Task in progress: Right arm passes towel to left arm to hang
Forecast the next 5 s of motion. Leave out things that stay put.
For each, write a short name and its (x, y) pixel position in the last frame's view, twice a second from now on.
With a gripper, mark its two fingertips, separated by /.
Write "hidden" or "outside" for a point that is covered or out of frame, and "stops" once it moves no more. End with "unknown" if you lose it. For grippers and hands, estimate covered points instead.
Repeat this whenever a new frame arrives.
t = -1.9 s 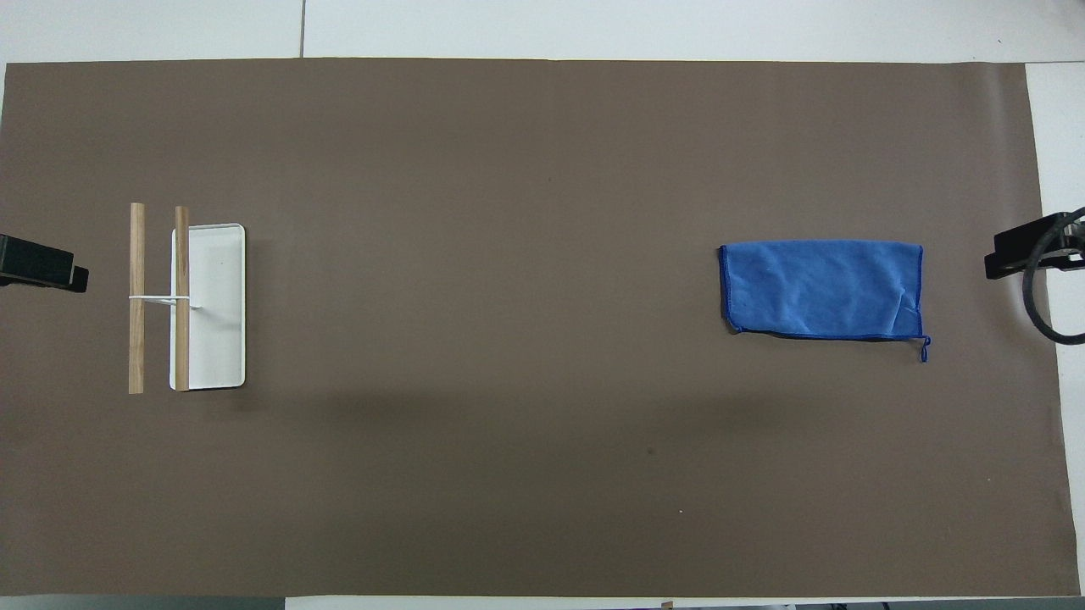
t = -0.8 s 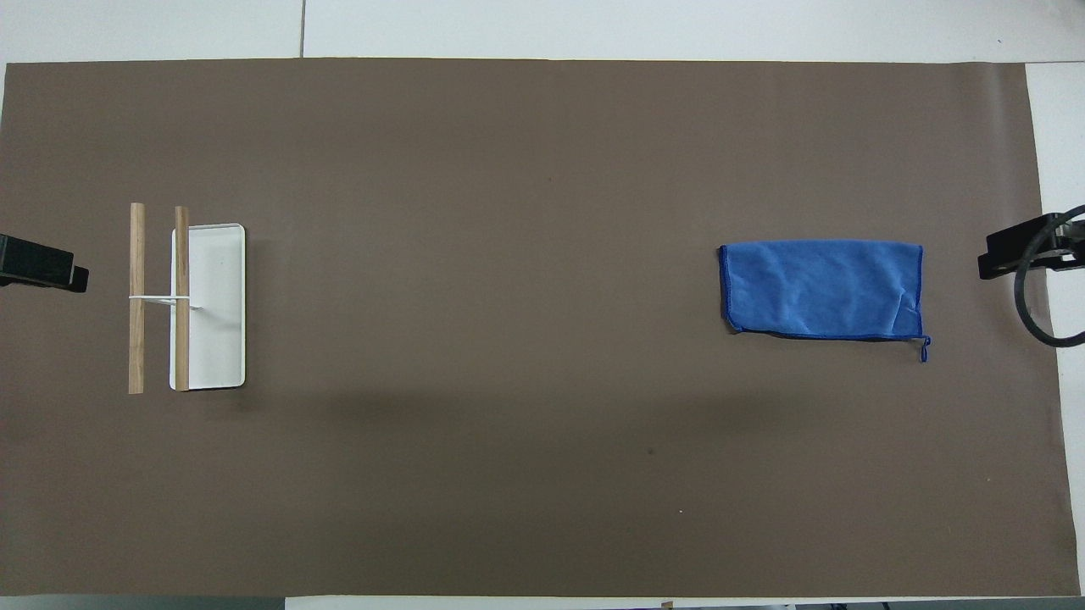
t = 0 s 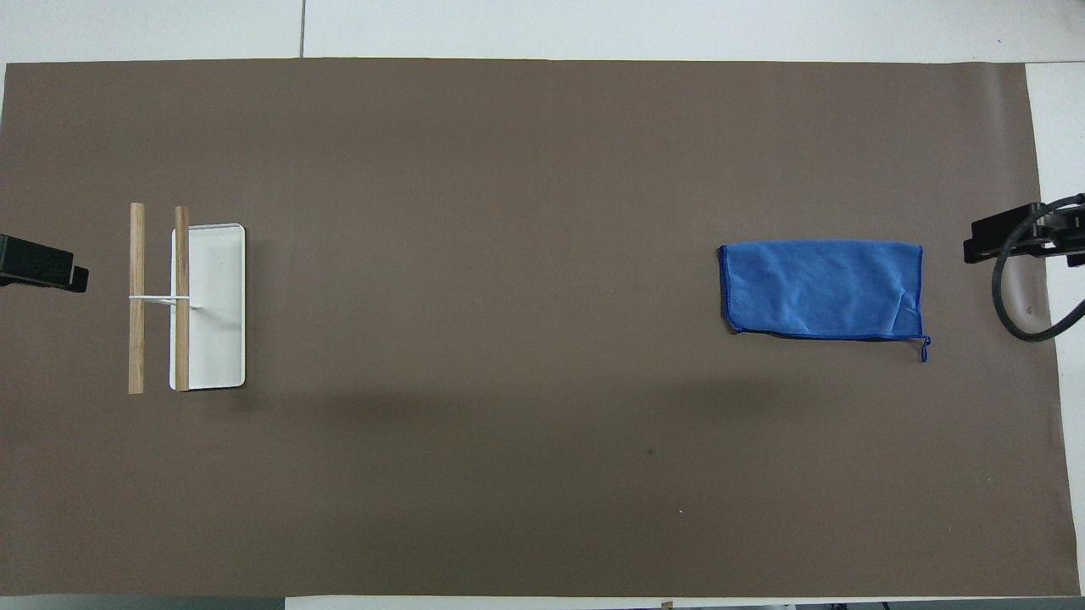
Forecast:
blue towel: (822, 290) (822, 290) (822, 290) (822, 290) (822, 288) (817, 290) (811, 251) (644, 216) (495, 215) (408, 216) (387, 218)
robot's left gripper: (76, 280)/outside (76, 280)/outside (76, 280)/outside (76, 280)/outside (76, 280)/outside (76, 280)/outside (76, 280)/outside (76, 282)/outside (72, 298)/outside (169, 265)/(85, 288) (266, 206)/(226, 277)
robot's right gripper: (1067, 254)/(970, 250) (975, 277)/(897, 280) (920, 284)/(857, 293) (898, 299)/(839, 309) (878, 298)/(840, 305) (863, 299)/(856, 301) (830, 257)/(822, 257) (657, 219)/(649, 215) (488, 197)/(483, 188) (421, 194)/(420, 182) (391, 205)/(391, 194)

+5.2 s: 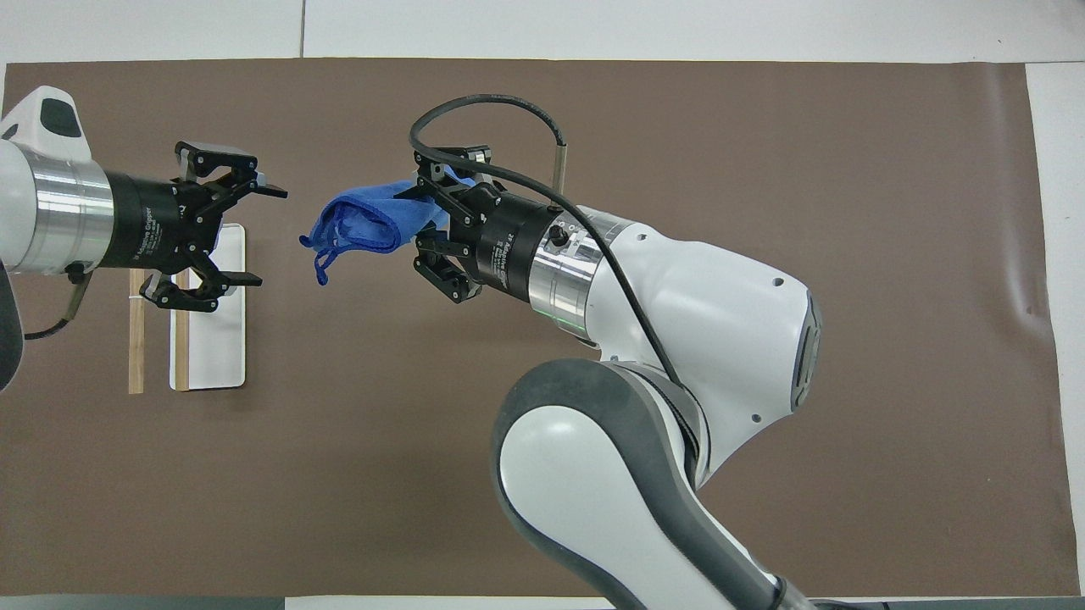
blue towel: (380, 219) (381, 219) (385, 219) (387, 218) (381, 220) (351, 234) (294, 251) (241, 261) (175, 263) (146, 266) (152, 272)
robot's left gripper: (278, 191)/(257, 273) (333, 182)/(346, 264) (347, 168)/(367, 243) (383, 210)/(387, 238) (363, 218)/(363, 221) (312, 223)/(312, 225) (247, 227)/(247, 230) (193, 237)/(192, 240) (97, 234)/(97, 237) (34, 247)/(35, 249) (47, 276)/(47, 278)
robot's right gripper: (393, 203)/(393, 192) (394, 204)/(394, 193) (395, 205)/(395, 194) (395, 205)/(395, 194) (395, 205)/(395, 194) (441, 225)/(430, 162) (614, 204)/(573, 157) (783, 214)/(719, 201) (938, 212)/(856, 209) outside/(1002, 244) (1082, 266)/(980, 258)

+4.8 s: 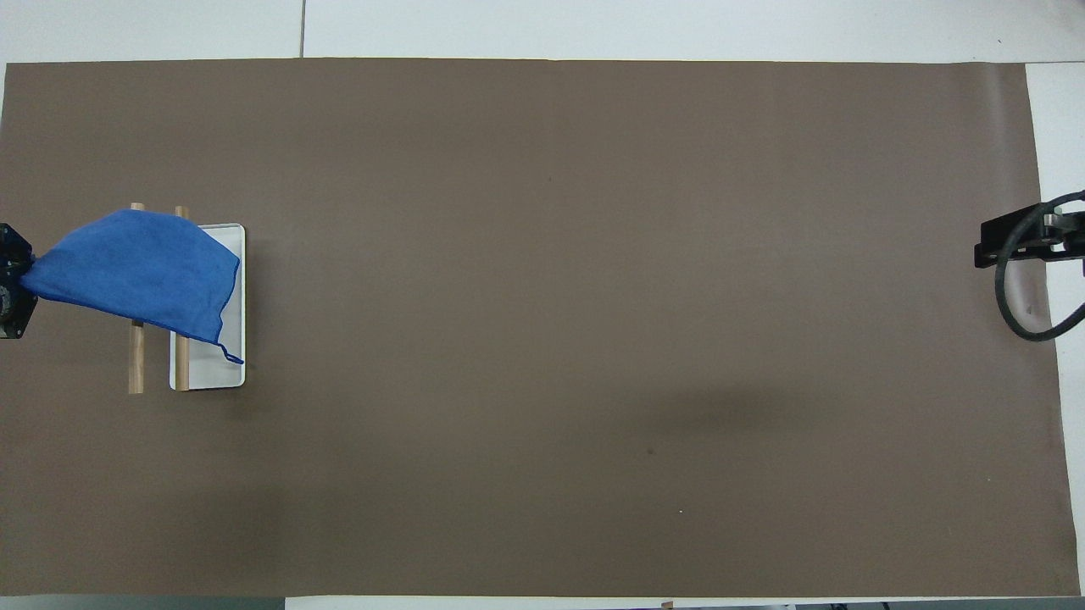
blue towel: (142, 271) (169, 274) (177, 273) stops
robot's left gripper: (36, 263)/(37, 265) (35, 270)/(40, 300) outside (50, 129)/(44, 208) (88, 83)/(60, 160) (92, 91)/(39, 156) (115, 193)/(29, 214) (119, 270)/(31, 272) (119, 271)/(31, 272) (117, 267)/(30, 270) (107, 267)/(20, 272)

